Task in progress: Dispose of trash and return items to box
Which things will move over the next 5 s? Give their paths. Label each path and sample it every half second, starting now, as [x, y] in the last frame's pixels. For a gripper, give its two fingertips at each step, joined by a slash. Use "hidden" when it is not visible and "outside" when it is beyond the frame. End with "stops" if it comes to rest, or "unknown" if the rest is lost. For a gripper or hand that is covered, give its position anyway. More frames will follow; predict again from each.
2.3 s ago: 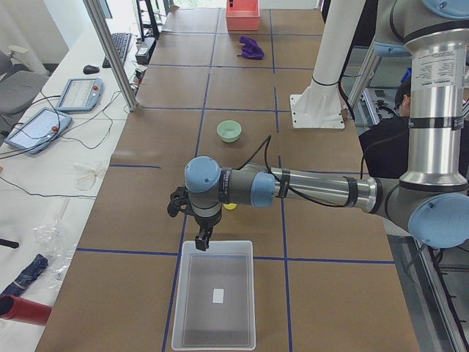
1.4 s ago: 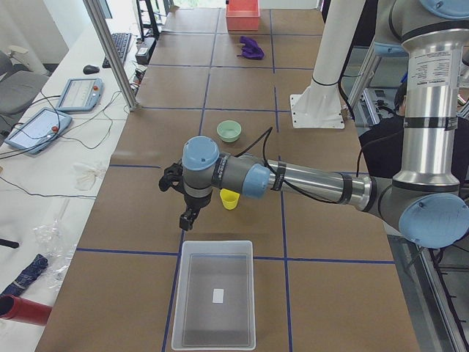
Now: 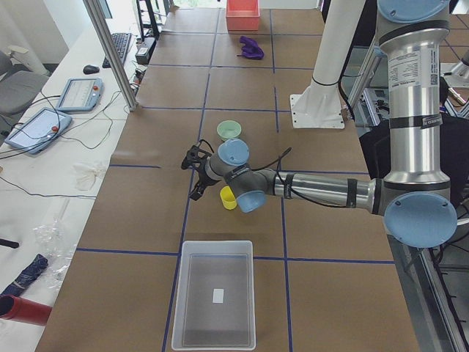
yellow cup: [229, 199] [229, 199] [230, 196] [231, 194] [228, 195] [210, 214] [205, 239] [199, 264] [195, 280] [193, 284] [193, 284]
robot's left gripper: [193, 196]/[203, 177] [216, 203]/[218, 191] [226, 208]/[228, 196] [228, 205]/[229, 199] [229, 199]/[229, 198] [201, 220]/[202, 219] [189, 257]/[190, 257] [188, 279]/[188, 278] [189, 279]/[193, 272] [176, 263]/[192, 242] [161, 232]/[179, 212]
robot's right gripper: [219, 2]/outside [220, 3]/outside [220, 3]/outside [221, 3]/outside [221, 3]/outside [222, 3]/outside [222, 3]/outside [222, 3]/outside [222, 3]/outside [220, 7]/[219, 2] [225, 28]/[221, 22]

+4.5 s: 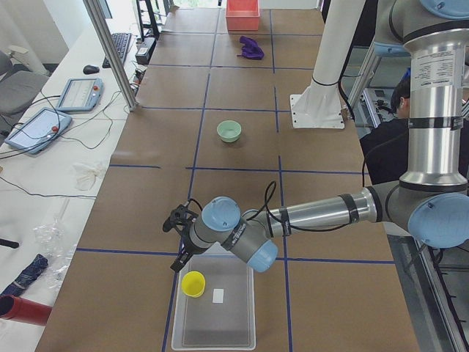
purple cloth: [251, 48] [251, 48] [251, 48] [251, 48] [251, 48] [250, 47] [243, 31] [245, 21] [248, 11] [249, 6] [245, 12]
robot's left gripper: [176, 265]/[192, 244] [161, 232]/[179, 213] [156, 225]/[174, 206] [155, 223]/[174, 204] [155, 221]/[173, 202] [154, 221]/[173, 202] [155, 221]/[173, 202] [155, 220]/[174, 202] [157, 218]/[175, 200] [158, 213]/[176, 195] [168, 190]/[182, 171]
robot's right gripper: [220, 7]/[219, 1] [225, 28]/[220, 22] [238, 33]/[236, 28] [241, 40]/[241, 34] [244, 43]/[244, 40] [241, 38]/[241, 38] [239, 15]/[239, 15] outside outside outside outside

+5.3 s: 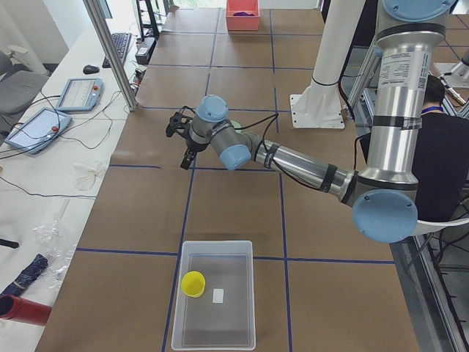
light green bowl: [229, 131] [229, 131] [229, 131] [231, 129] [233, 127] [221, 122] [201, 118] [194, 171] [190, 221] [204, 248] [219, 275]
robot's left gripper: [185, 166]/[194, 147] [209, 138]/[213, 121] [228, 135]/[227, 125] [233, 141]/[232, 133] [237, 138]/[236, 136] [225, 127]/[225, 126] [197, 126]/[197, 126] [171, 170]/[172, 169] [178, 235]/[179, 234] [207, 274]/[207, 273] [216, 279]/[217, 277]

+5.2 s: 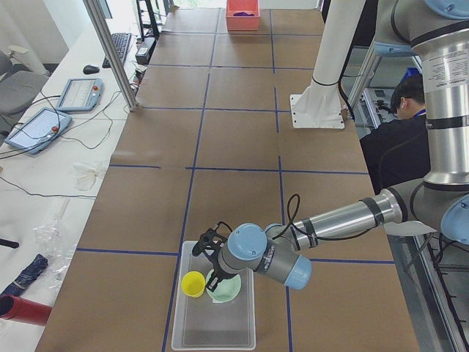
robot's left gripper: [211, 282]/[219, 271] [188, 258]/[204, 236] [184, 243]/[198, 219] [213, 267]/[220, 241] [217, 270]/[223, 243] [216, 267]/[222, 241] [215, 266]/[222, 240] stops
robot's right gripper: outside outside outside outside [234, 0]/outside [239, 7]/[239, 2] [240, 10]/[239, 5] stops

